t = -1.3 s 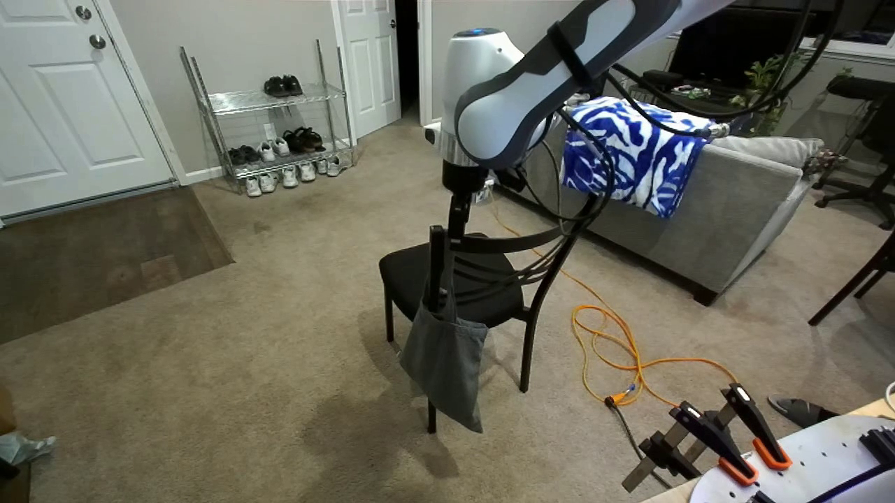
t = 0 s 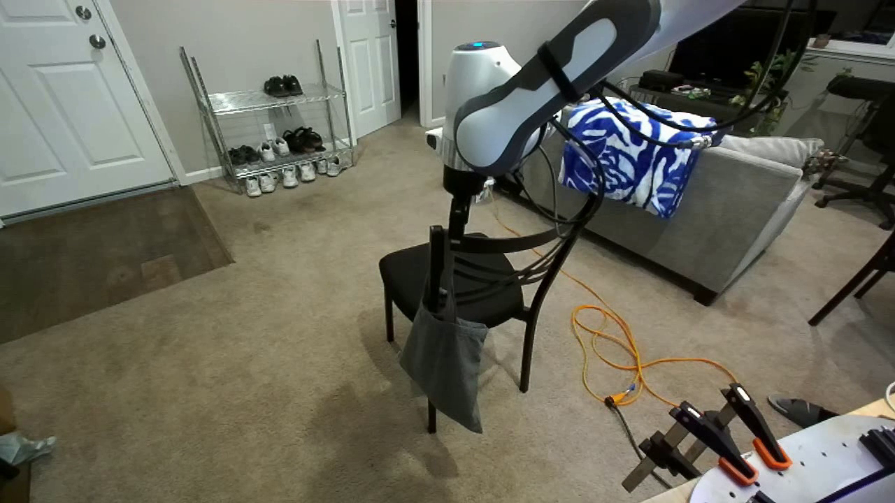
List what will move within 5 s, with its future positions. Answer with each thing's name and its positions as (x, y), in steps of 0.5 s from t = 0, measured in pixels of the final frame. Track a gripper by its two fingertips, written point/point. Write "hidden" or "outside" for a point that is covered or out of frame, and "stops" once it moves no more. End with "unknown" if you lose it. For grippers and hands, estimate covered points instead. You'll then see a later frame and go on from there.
gray tote bag: (445, 356) (444, 356) (444, 355) (443, 354) (445, 340) (425, 349) (403, 361) (380, 374) (436, 381) (447, 377) (445, 383)
gripper: (461, 222)/(455, 248) (455, 222)/(450, 247) (450, 231)/(448, 243) (449, 232)/(448, 237) (445, 213)/(445, 217) (438, 188)/(438, 192) (405, 202)/(405, 206) (392, 223)/(393, 227) (416, 236)/(418, 240) (443, 230)/(446, 233) (459, 232)/(461, 235)

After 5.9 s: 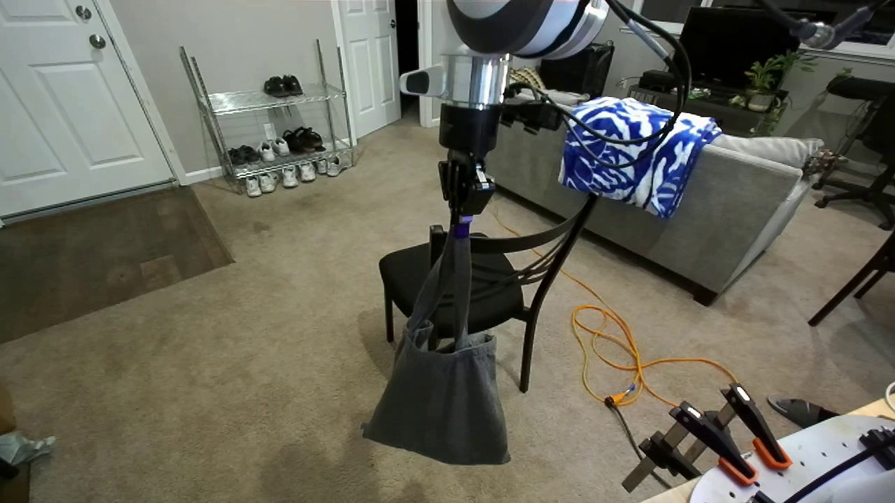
gray tote bag: (442, 386) (492, 388) (543, 391) (567, 385) (592, 380) (602, 389) (636, 367) (643, 344) (626, 324) (632, 304) (624, 294)
gripper: (458, 233)/(461, 236) (498, 250)/(501, 253) (573, 263)/(575, 266) (651, 258)/(654, 260) (664, 253)/(666, 256) (664, 256)/(667, 258) (697, 237)/(699, 238) (696, 221)/(697, 222) (676, 186)/(677, 187) (683, 182)/(684, 183) (660, 165)/(661, 166)

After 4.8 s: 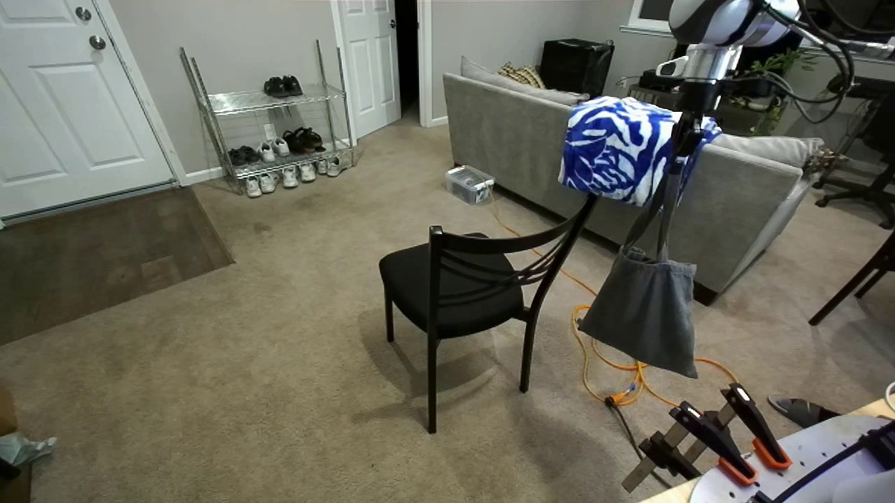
gray tote bag: (646, 299) (595, 286) (613, 285) (610, 284) (608, 282) (610, 282) (612, 281) (610, 276) (619, 275) stops
gripper: (673, 173)/(674, 173) (645, 158)/(647, 159) (648, 157)/(649, 158) (646, 154)/(647, 155) (647, 149)/(649, 150) (652, 154)/(653, 155) (654, 152)/(655, 153) (649, 147)/(651, 147) (662, 150)/(663, 150) (654, 143)/(655, 143) (650, 141)/(651, 141)

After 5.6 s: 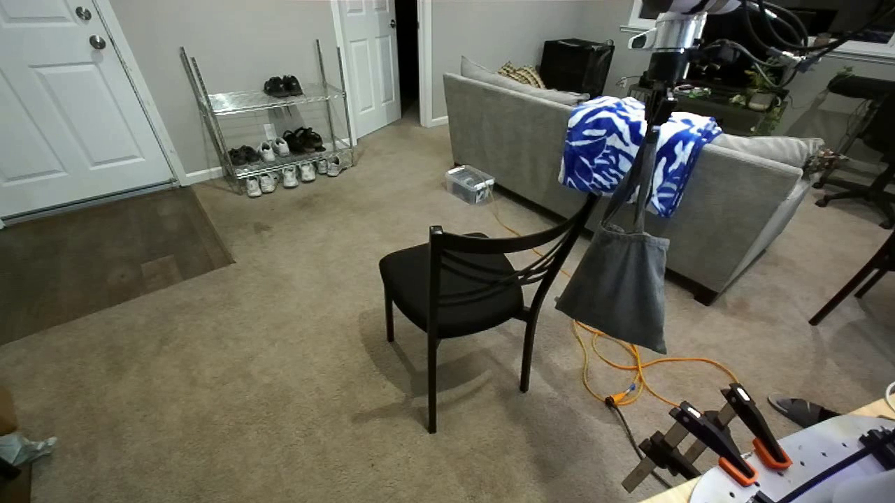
gray tote bag: (620, 272) (602, 267) (585, 261) (570, 256) (578, 260) (586, 264) (585, 264) (567, 256) (573, 260) (582, 269) (575, 262)
gripper: (650, 142)/(651, 143) (642, 146)/(643, 147) (607, 141)/(608, 142) (577, 144)/(578, 145) (585, 141)/(586, 142) (620, 141)/(621, 142) (604, 141)/(606, 142) (569, 143)/(571, 144) (595, 141)/(596, 141) (607, 144)/(609, 145) (579, 148)/(581, 149)

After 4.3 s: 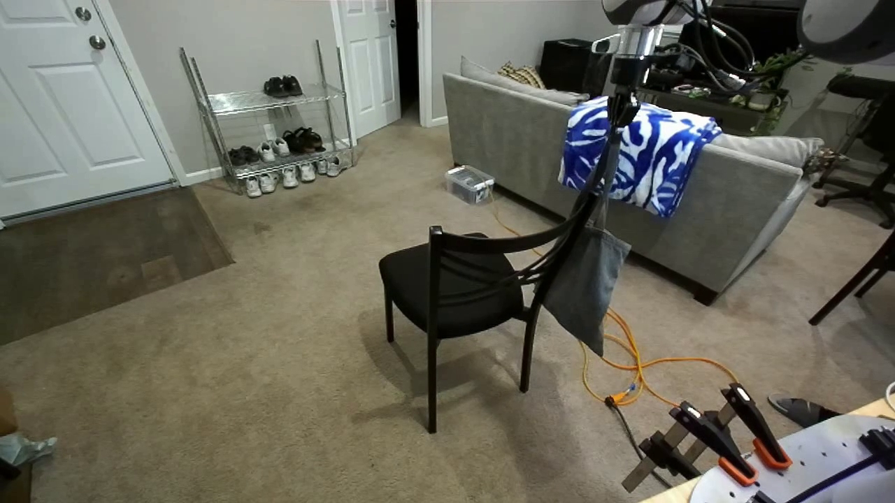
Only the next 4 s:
gray tote bag: (586, 271) (575, 265) (575, 258) (589, 270) (588, 275) (577, 272) (570, 287) (559, 311) (559, 313)
gripper: (614, 142)/(615, 143) (587, 147)/(588, 147) (586, 149)/(588, 150) (623, 146)/(625, 147) (600, 144)/(602, 145) (589, 150)/(591, 151) (580, 167)/(583, 167) (577, 165)/(589, 168) (575, 164)/(591, 168)

